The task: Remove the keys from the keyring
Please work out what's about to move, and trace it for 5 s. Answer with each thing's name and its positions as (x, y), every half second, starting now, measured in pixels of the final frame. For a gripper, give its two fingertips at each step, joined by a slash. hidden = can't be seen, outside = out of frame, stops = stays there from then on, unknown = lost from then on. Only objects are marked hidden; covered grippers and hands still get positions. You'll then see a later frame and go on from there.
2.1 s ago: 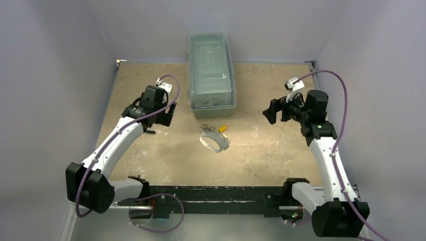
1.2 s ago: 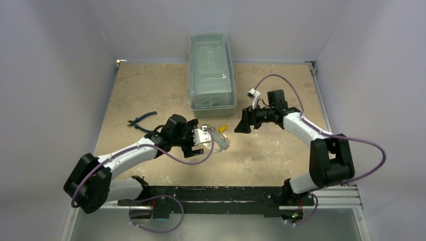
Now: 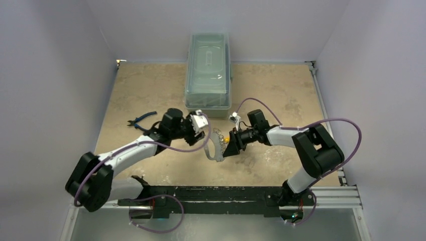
robot's left gripper: (199, 126)/(204, 136) (195, 135)/(203, 142) (194, 134)/(201, 141) (191, 131)/(199, 139) (191, 130)/(199, 138) (195, 130)/(200, 141) (211, 141)/(212, 148) (218, 142)/(218, 148) (221, 142)/(222, 150) (222, 146)/(222, 146) (224, 137)/(224, 137)
robot's right gripper: (223, 155)/(226, 153) (224, 141)/(228, 136) (226, 134)/(227, 126) (229, 142)/(227, 134) (228, 144)/(226, 137) (228, 143)/(228, 140) (226, 144)/(225, 141) (223, 145)/(223, 142) (223, 146)/(222, 143) (223, 149)/(222, 145) (232, 135)/(234, 120)

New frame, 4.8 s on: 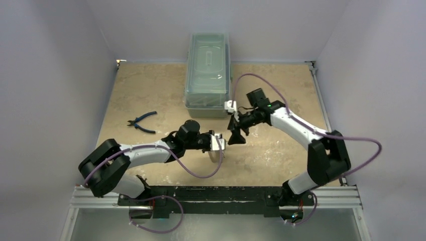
large metal keyring with small rings: (216, 146) (218, 140) (220, 136) (221, 136) (221, 137) (222, 137) (223, 129) (220, 116) (216, 111) stops
yellow key tag: hidden hidden (228, 129) (229, 131) (229, 133) (228, 130) (227, 120) (224, 107) (222, 100) stops
robot's left gripper: (223, 142)/(223, 142) (224, 126)/(224, 126) (226, 130)/(226, 130) (227, 129)/(227, 129) (226, 133)/(226, 133) (226, 131)/(225, 136) (196, 111)/(205, 121) (206, 117)/(209, 122) (215, 113)/(213, 116) (219, 109)/(216, 110) (219, 109)/(218, 109)
robot's right gripper: (228, 143)/(228, 130) (232, 133)/(235, 117) (227, 136)/(227, 122) (225, 133)/(225, 123) (228, 136)/(228, 130) (228, 131)/(228, 131) (228, 120)/(228, 120) (225, 107)/(225, 107) (223, 98)/(223, 98) stops

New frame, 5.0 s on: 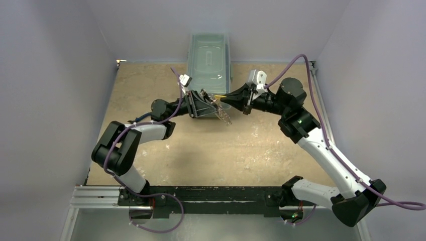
large metal keyring with small rings: (216, 107) (214, 107) (210, 110) (212, 117) (214, 117) (216, 116) (219, 112) (221, 106) (221, 103) (221, 99) (219, 104)
yellow key tag: (220, 97) (226, 108) (223, 121) (202, 131) (206, 129) hidden hidden (222, 118) (222, 118) (222, 119) (224, 123)
robot's left gripper: (218, 109)/(218, 109) (211, 108)/(211, 108) (205, 99)/(206, 101) (204, 104)/(203, 106) (204, 101)/(204, 103) (204, 104)/(203, 106) (213, 101)/(212, 103) (217, 96)/(217, 99) (220, 96)/(220, 98) (201, 71)/(211, 88) (205, 81)/(210, 96)
robot's right gripper: (221, 97)/(221, 97) (236, 108)/(242, 97) (235, 123)/(242, 103) (227, 112)/(231, 98) (217, 119)/(220, 107) (216, 118)/(219, 108) (228, 120)/(231, 109) (226, 116)/(229, 106) (226, 106)/(227, 106) (228, 102)/(228, 102) (228, 109)/(228, 108)

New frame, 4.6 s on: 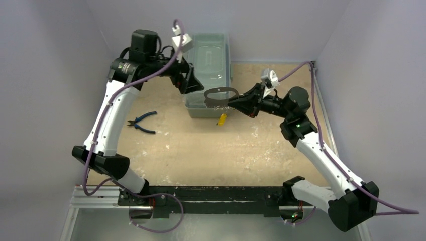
large metal keyring with small rings: (221, 98) (219, 107) (217, 113) (217, 110) (218, 105) (220, 100) (222, 96) (222, 91) (224, 89) stops
yellow key tag: (222, 120) (224, 124) (226, 125) (226, 119) (225, 115) (223, 118) (219, 114) (223, 112) (223, 109) (223, 106) (224, 103)
robot's left gripper: (196, 73)/(205, 87) (211, 83)/(214, 99) (212, 84)/(216, 102) (202, 80)/(205, 91) (218, 100)/(219, 109) (220, 108)/(220, 108) (219, 103)/(219, 103) (221, 97)/(221, 97) (222, 95)/(222, 95) stops
robot's right gripper: (228, 102)/(228, 102) (227, 112)/(227, 112) (226, 114)/(226, 114) (225, 110)/(225, 109) (225, 107)/(225, 106) (224, 109)/(225, 98) (228, 115)/(233, 97) (228, 118)/(235, 105) (220, 115)/(225, 102) (218, 109)/(222, 99) (219, 103)/(221, 100)

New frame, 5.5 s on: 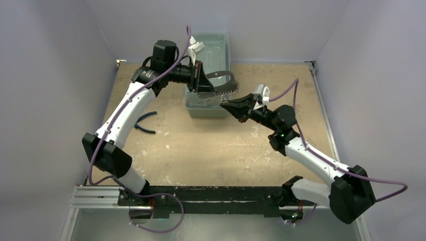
large metal keyring with small rings: (218, 85) (216, 90) (211, 79) (210, 87) (209, 90) (210, 87) (211, 81) (209, 100) (206, 133) (207, 140) (211, 145)
robot's left gripper: (217, 91)/(217, 91) (215, 96)/(215, 96) (212, 84)/(212, 84) (209, 94)/(209, 94) (209, 96)/(209, 96) (210, 91)/(210, 91) (210, 83)/(210, 83) (211, 106)/(211, 106) (205, 138)/(205, 138) (203, 143)/(203, 143) (192, 135)/(199, 139)
robot's right gripper: (221, 103)/(221, 103) (225, 98)/(225, 98) (221, 86)/(221, 86) (221, 94)/(221, 94) (220, 99)/(220, 99) (219, 94)/(219, 94) (219, 88)/(219, 88) (225, 108)/(225, 108) (220, 140)/(220, 140) (217, 145)/(217, 145) (219, 149)/(219, 149)

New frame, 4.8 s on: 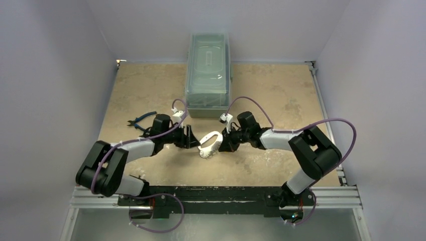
robot's left gripper: (193, 142)/(200, 144) (203, 141)/(206, 146) (216, 147)/(217, 151) (219, 144)/(220, 147) (221, 147)/(222, 150) (222, 148)/(222, 148) (222, 147)/(222, 147) (223, 149)/(223, 149) (222, 150)/(222, 150) (219, 142)/(220, 143) (221, 149)/(222, 151)

